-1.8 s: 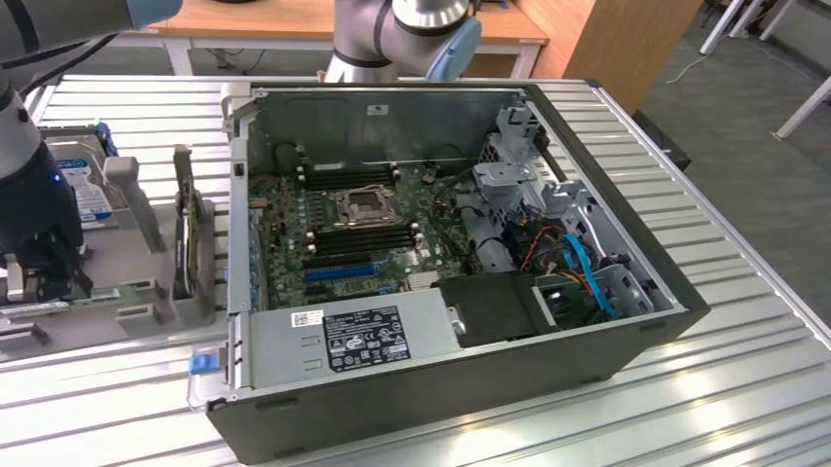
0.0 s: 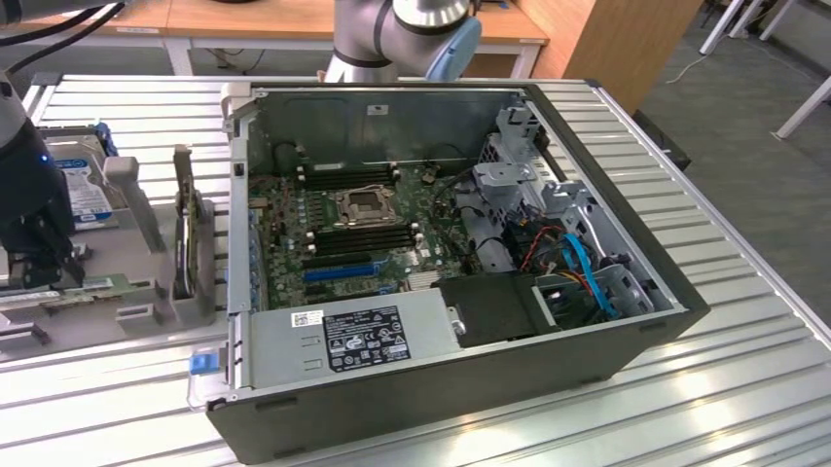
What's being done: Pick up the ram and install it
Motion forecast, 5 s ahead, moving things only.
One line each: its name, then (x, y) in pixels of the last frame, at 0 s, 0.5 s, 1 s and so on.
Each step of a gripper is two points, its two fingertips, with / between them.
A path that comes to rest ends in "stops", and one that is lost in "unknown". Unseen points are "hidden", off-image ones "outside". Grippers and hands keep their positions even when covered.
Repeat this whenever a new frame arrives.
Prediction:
green RAM stick: (57, 293) (54, 289) (52, 286) (49, 282) (47, 279) (45, 276) (43, 273) (41, 271) (38, 268) (35, 264) (32, 260)
black robot gripper: (69, 288)/(68, 283) (65, 284)/(65, 279) (62, 280)/(61, 275) (59, 277)/(58, 271) (56, 274)/(56, 268) (53, 271)/(54, 266) (51, 269)/(52, 264) (49, 267)/(50, 261) (46, 264)/(47, 259) (43, 260)/(45, 255) (40, 256)/(41, 250)

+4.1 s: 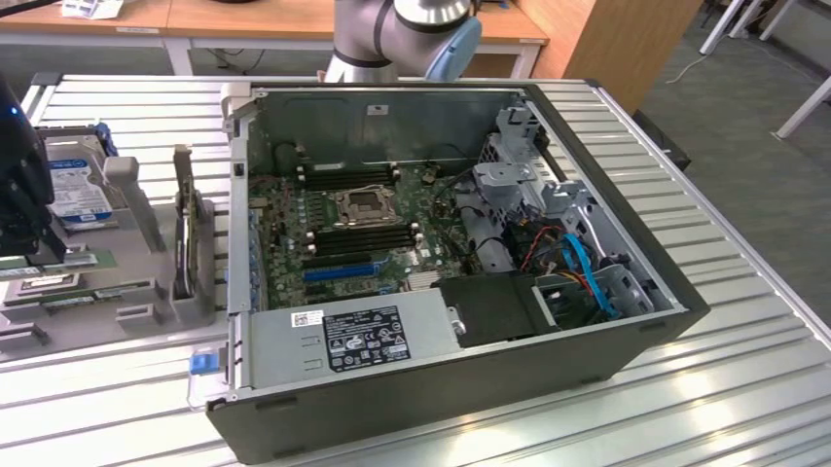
green RAM stick: (38, 267) (35, 264) (31, 259) (28, 255) (24, 250) (20, 244) (15, 237) (11, 231) (6, 225) (3, 218) (1, 212)
black robot gripper: (45, 263)/(47, 258) (43, 260)/(44, 254) (39, 254)/(40, 249) (34, 250)/(37, 244) (30, 244)/(32, 239) (25, 237)/(27, 232) (20, 231)/(23, 226) (15, 224)/(18, 219) (10, 219)/(13, 214) (5, 212)/(8, 207) (2, 206)/(4, 200)

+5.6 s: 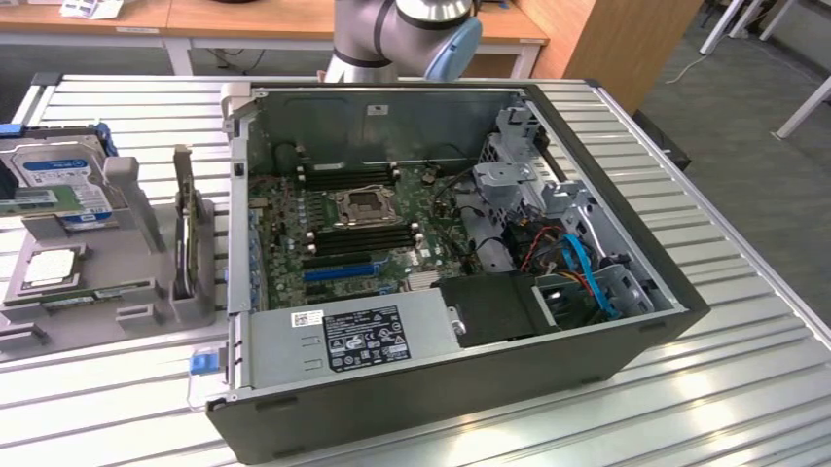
green RAM stick: (0, 205) (1, 204) (2, 203) (2, 201) (8, 201) (16, 201) (25, 201) (35, 201) (45, 200) (55, 200) (66, 199)
black robot gripper: (0, 200)/(1, 195) (2, 199)/(4, 194) (4, 198)/(6, 193) (6, 197)/(9, 192) (15, 197)/(17, 192) (26, 197)/(28, 192) (38, 196)/(40, 191) (50, 195)/(53, 190) (62, 194)/(65, 189) (74, 194)/(77, 188) (88, 193)/(91, 188)

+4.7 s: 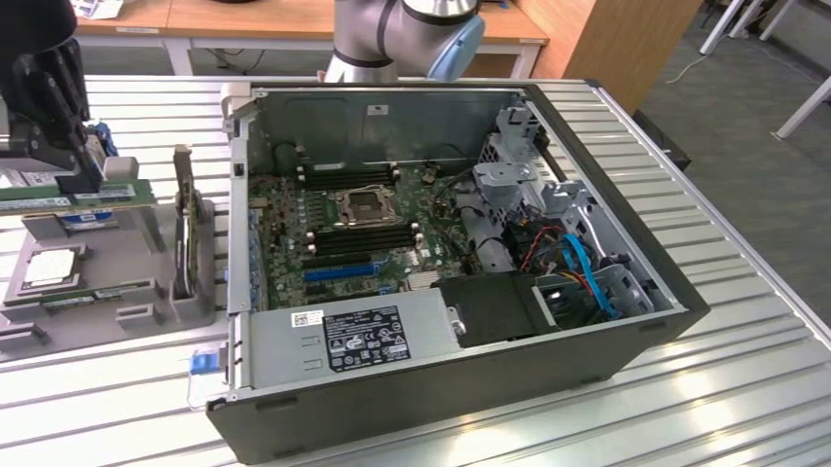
green RAM stick: (58, 200) (71, 199) (85, 198) (98, 197) (111, 196) (125, 195) (140, 194) (156, 192) (169, 192) (185, 191) (199, 190)
black robot gripper: (79, 193)/(82, 188) (94, 192)/(96, 187) (108, 192)/(111, 186) (123, 190)/(126, 185) (138, 189)/(141, 184) (153, 188)/(155, 183) (169, 188)/(171, 183) (186, 187)/(187, 182) (196, 185)/(197, 180) (213, 184)/(214, 179) (226, 184)/(228, 179)

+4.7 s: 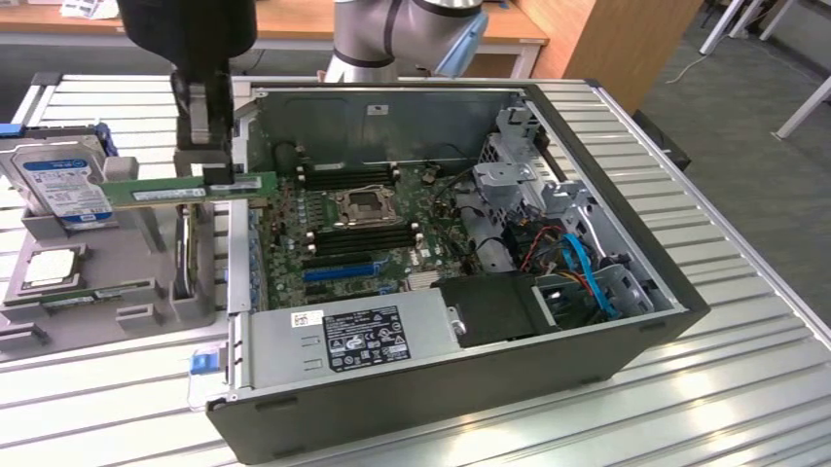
green RAM stick: (191, 191) (204, 189) (217, 188) (230, 188) (243, 187) (255, 186) (267, 185) (279, 184) (291, 182) (302, 181) (314, 180)
black robot gripper: (218, 184)/(219, 179) (232, 183)/(233, 178) (245, 182)/(247, 177) (258, 181)/(259, 176) (270, 180)/(271, 175) (282, 180)/(283, 174) (295, 179)/(295, 174) (307, 178)/(307, 173) (319, 178)/(319, 173) (332, 177)/(332, 172) (344, 176)/(344, 171)

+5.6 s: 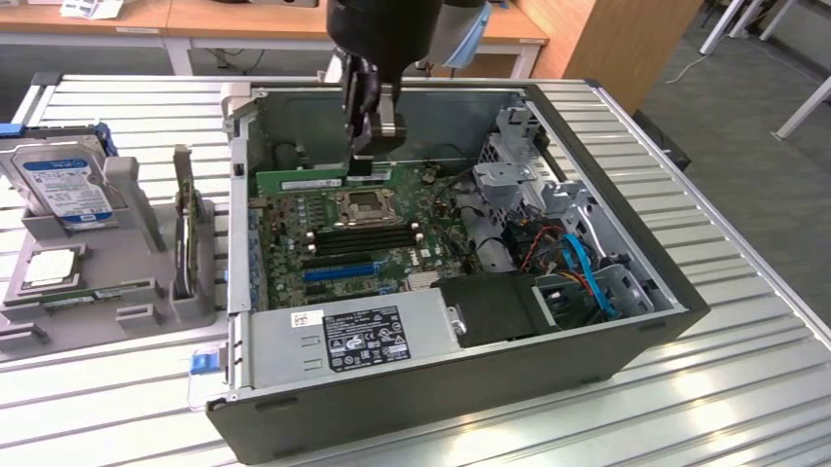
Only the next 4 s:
green RAM stick: (328, 179) (340, 178) (350, 178) (359, 178) (363, 177) (366, 176) (369, 175) stops
black robot gripper: (360, 175)/(360, 170) (371, 174)/(370, 169) (381, 173)/(380, 168) (390, 173)/(389, 167) (394, 172)/(393, 167) (397, 171)/(396, 166) (400, 171)/(398, 166) stops

